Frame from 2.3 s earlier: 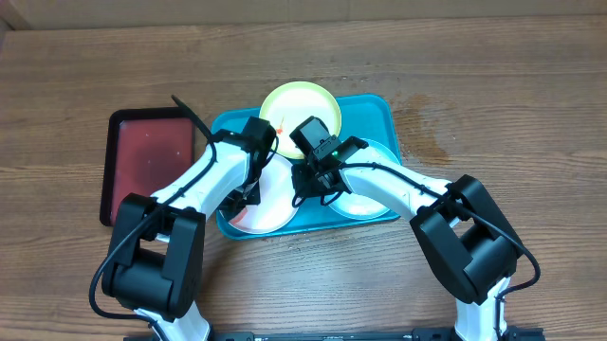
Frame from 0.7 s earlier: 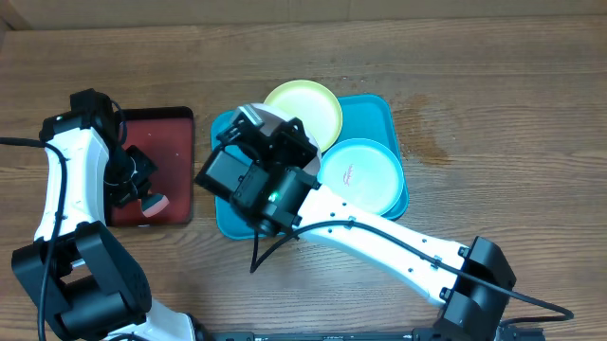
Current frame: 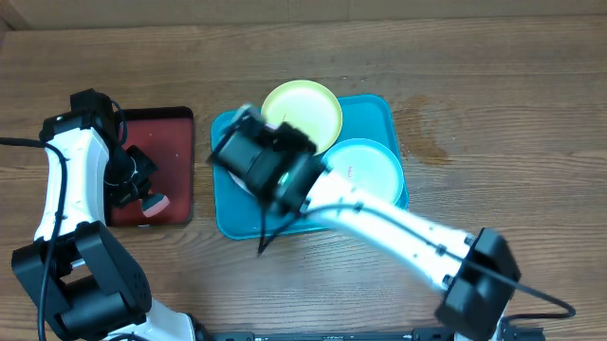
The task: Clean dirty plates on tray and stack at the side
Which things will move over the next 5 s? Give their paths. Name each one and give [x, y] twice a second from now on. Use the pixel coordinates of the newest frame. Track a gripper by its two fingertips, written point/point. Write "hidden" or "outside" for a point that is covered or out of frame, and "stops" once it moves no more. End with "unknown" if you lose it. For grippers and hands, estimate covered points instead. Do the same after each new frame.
white plate: [268, 158] [381, 108] [446, 121] [450, 133] stops
yellow plate: [301, 118] [301, 118] [301, 118] [301, 118] [301, 118] [301, 118] [282, 127] [267, 144] [256, 168] stops
red and green sponge: [155, 204] [155, 204] [155, 204] [155, 200] [158, 200] [161, 204] [161, 203] [161, 200] [161, 196] [161, 185] [164, 189]
robot's left gripper: [143, 195]/[143, 195] [143, 195]/[143, 195] [143, 194]/[143, 194] [144, 192]/[145, 192] [148, 193]/[149, 192] [150, 195]/[150, 195] [150, 194]/[150, 193] [151, 193]/[151, 193] [150, 186]/[150, 186] [149, 176]/[151, 174] [141, 186]/[162, 167]
robot's right gripper: [296, 136]/[296, 135] [433, 111]/[433, 111] [486, 140]/[486, 140] [457, 128]/[477, 141] [360, 88]/[395, 88] [331, 110]/[356, 106] [334, 116]/[337, 116] [296, 152]/[297, 152] [287, 156]/[295, 154] [294, 164]/[298, 162] [285, 165]/[297, 162]

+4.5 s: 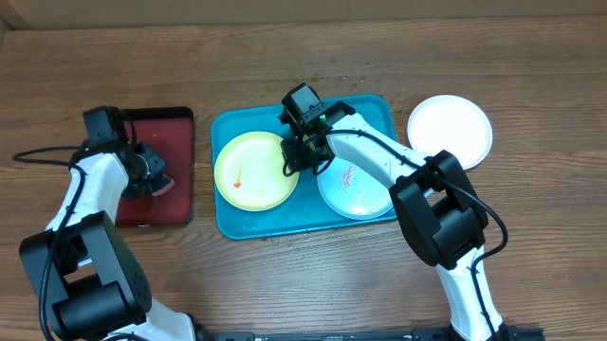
red and green sponge: [161, 185] [164, 189] [164, 189] [162, 188] [158, 179] [154, 155] [176, 148] [238, 168] [251, 173] stops
robot's left gripper: [149, 176]/[151, 174] [141, 186]/[162, 167] [147, 186]/[157, 177] [153, 184]/[154, 183] [152, 178]/[153, 178] [152, 175]/[152, 175] [183, 147]/[183, 147] [247, 165]/[248, 165] [255, 168]/[255, 168] [256, 165]/[259, 164] [253, 168]/[254, 168]
robot's right gripper: [294, 164]/[298, 162] [285, 165]/[297, 162] [287, 162]/[296, 158] [287, 163]/[297, 160] [287, 163]/[296, 160] [283, 164]/[296, 160] [288, 164]/[291, 162] [293, 167]/[293, 167] [304, 163]/[309, 162] [295, 161]/[321, 157] [302, 160]/[304, 159]

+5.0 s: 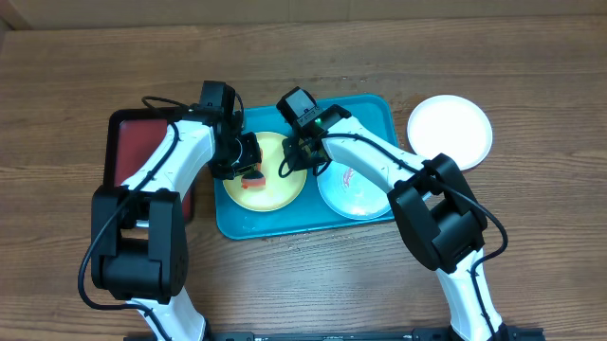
yellow plate: [265, 171] [264, 171] [263, 171] [260, 171] [258, 171] [256, 171] [256, 171] [257, 175] [258, 165] [258, 137] [263, 116]
red and green sponge: [252, 176] [256, 183] [262, 180] [261, 183] [262, 174] [264, 166] [247, 173] hidden hidden [141, 194] [142, 194]
robot's left gripper: [253, 168]/[254, 168] [254, 174]/[270, 168] [269, 171]/[269, 171] [248, 178]/[248, 178] [216, 172]/[216, 172] [264, 158]/[264, 158] [239, 166]/[240, 166] [209, 165]/[209, 165] [154, 155]/[154, 155] [128, 188]/[129, 188] [132, 187]/[133, 187]
robot's right gripper: [302, 160]/[304, 159] [302, 159]/[302, 159] [302, 159]/[302, 159] [298, 161]/[298, 161] [297, 161]/[297, 161] [297, 161]/[297, 161] [297, 161]/[297, 161] [296, 163]/[296, 163] [300, 156]/[300, 156] [294, 116]/[294, 116] [287, 96]/[287, 96]

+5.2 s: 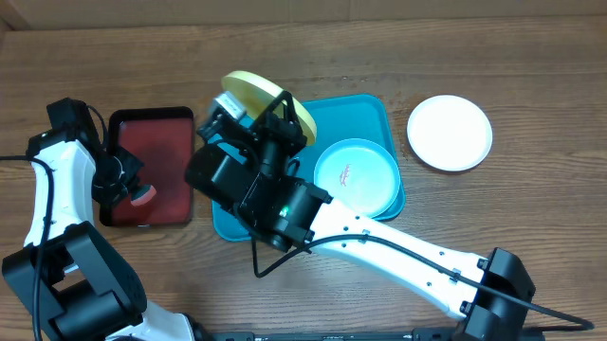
yellow plate: [269, 110] [333, 116] [413, 119] [462, 124] [450, 132] stops
robot's right gripper: [295, 102]/[295, 101] [386, 109]/[386, 109] [506, 132]/[506, 132] [490, 136]/[506, 146] [411, 138]/[432, 140] [380, 156]/[399, 150] [390, 165]/[399, 163] [393, 175]/[399, 173] [396, 174]/[405, 173] [395, 174]/[400, 174] [389, 174]/[392, 174]

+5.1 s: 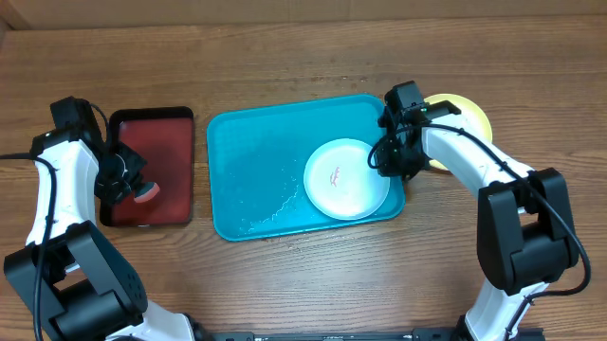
light blue plate: [347, 179] [327, 172] [298, 171] [271, 177] [265, 183] stops
red and green sponge: [145, 191] [156, 182] [167, 182] [173, 182] [169, 182] [170, 185] [160, 176] [180, 164] [199, 152] [216, 146] [224, 160]
robot's left gripper: [137, 184]/[137, 184] [150, 173]/[150, 173] [167, 170]/[167, 170] [165, 176]/[171, 171] [142, 182]/[162, 165] [153, 179]/[159, 174] [150, 166]/[150, 166] [157, 174]/[157, 173] [150, 125]/[150, 124] [237, 149]/[238, 149] [278, 170]/[279, 170]
robot's right gripper: [385, 170]/[389, 170] [364, 170]/[364, 170] [338, 165]/[338, 165] [308, 175]/[308, 175] [307, 175]/[307, 175] [306, 175]/[308, 175] [307, 175]/[307, 175] stops

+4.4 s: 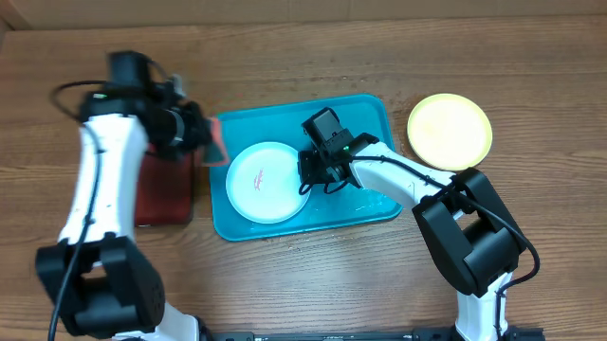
light blue plate: [268, 182] [267, 182] [265, 181] [264, 181] [264, 181] [264, 181] [264, 181] [264, 181] [264, 181] [280, 170] [290, 163]
red and green sponge: [214, 143] [222, 157] [230, 171] [249, 170] [266, 170] [247, 183] [205, 180] [158, 169] [163, 189] [161, 185] [159, 182]
robot's left gripper: [218, 140]/[219, 140] [275, 168]/[276, 168] [258, 172]/[259, 172] [241, 152]/[241, 152] [267, 162]/[267, 162] [228, 179]/[229, 179] [207, 143]/[207, 142] [147, 157]/[148, 157] [152, 178]/[158, 174] [132, 155]/[139, 149] [115, 165]/[153, 135]
robot's right gripper: [308, 171]/[310, 171] [309, 171]/[309, 171] [307, 172]/[307, 172] [307, 172]/[307, 172] [307, 172]/[307, 172] [307, 172]/[307, 172] [306, 172]/[306, 172] [306, 172]/[307, 172] [306, 172]/[307, 172] [310, 170]/[310, 170] [344, 129]/[344, 129]

